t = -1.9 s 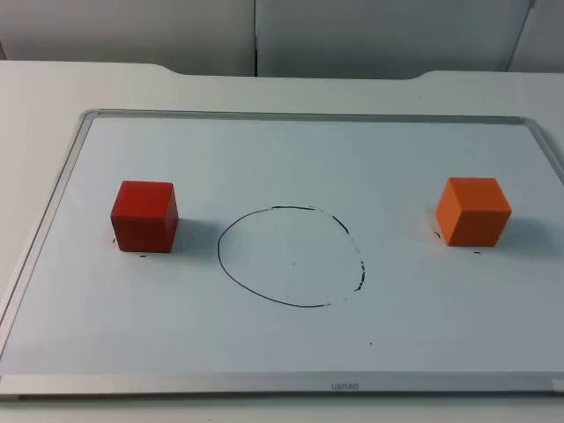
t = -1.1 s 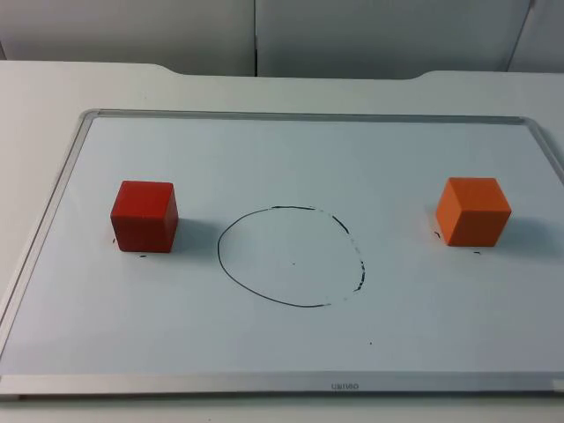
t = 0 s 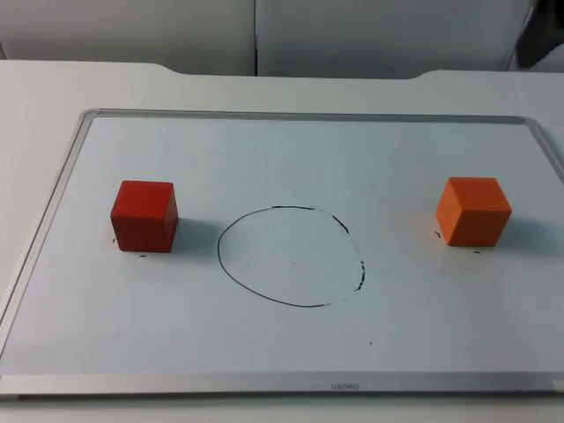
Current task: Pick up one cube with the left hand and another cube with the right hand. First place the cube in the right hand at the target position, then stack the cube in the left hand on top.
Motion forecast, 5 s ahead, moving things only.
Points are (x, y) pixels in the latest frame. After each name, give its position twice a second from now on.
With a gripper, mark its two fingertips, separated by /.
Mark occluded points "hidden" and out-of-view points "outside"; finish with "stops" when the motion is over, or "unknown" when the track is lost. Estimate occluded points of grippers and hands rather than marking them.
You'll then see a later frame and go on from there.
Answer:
orange cube: (473, 211) (473, 211) (477, 200) (481, 189) (502, 147) hidden hidden hidden hidden hidden hidden
left gripper: outside outside outside outside outside outside outside outside (55, 62)/(167, 57) (93, 168)/(195, 171) (99, 189)/(199, 191)
right gripper: (522, 67)/(562, 75) (447, 174)/(555, 181) (449, 177)/(544, 179) (451, 180)/(533, 178) (469, 150)/(547, 144) outside outside outside outside outside outside

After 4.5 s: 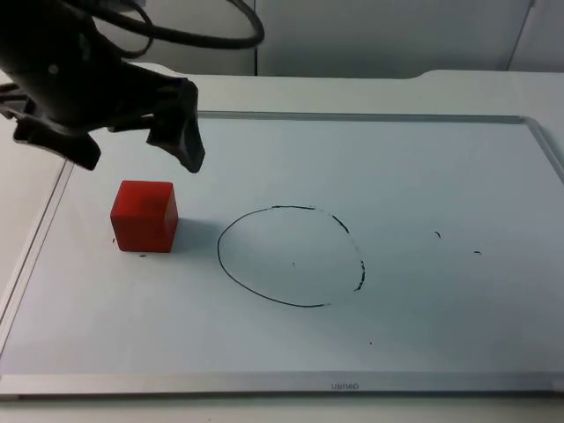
red cube: (144, 217) (144, 217) (144, 217) (146, 218) (149, 222) (106, 85) (120, 95) (85, 155) stops
orange cube: hidden hidden hidden hidden hidden hidden (486, 41) (387, 173) (325, 219) (317, 228) (309, 237)
left gripper: (93, 168)/(195, 171) (99, 189)/(199, 191) (106, 209)/(203, 211) (111, 218)/(193, 223) (115, 224)/(184, 230) (55, 79)/(157, 97) (70, 86)/(186, 126) (37, 143)/(156, 189) stops
right gripper: outside outside outside outside outside outside (445, 52)/(520, 18) (354, 188)/(413, 157) (296, 233)/(350, 205) (290, 242)/(342, 215) (283, 252)/(334, 224)

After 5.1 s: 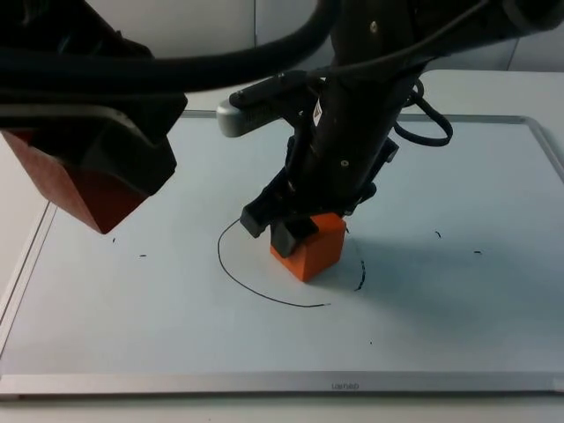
red cube: (85, 155) (91, 147) (98, 138) (163, 137) (242, 138) (322, 155) (320, 191) (316, 189) (313, 194) (311, 199) (311, 203)
left gripper: (37, 143)/(156, 189) (43, 134)/(162, 181) (50, 125)/(169, 173) (119, 124)/(225, 169) (203, 126)/(295, 167) (287, 144)/(362, 181) (290, 181)/(355, 217) (285, 179)/(347, 217) (284, 184)/(344, 221) (282, 189)/(342, 226) (279, 188)/(342, 230)

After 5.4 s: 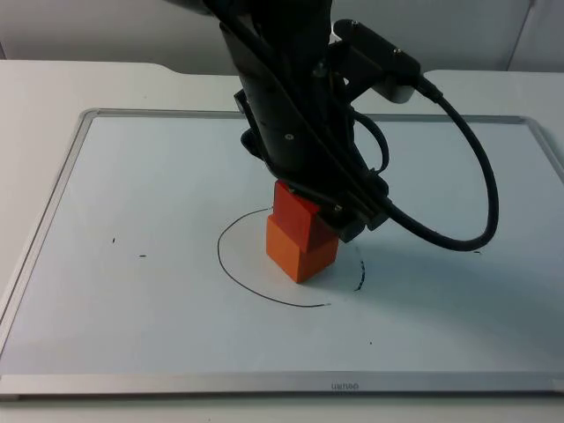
left gripper: (270, 173)/(350, 239) (262, 110)/(358, 183) outside outside outside outside outside outside outside outside outside

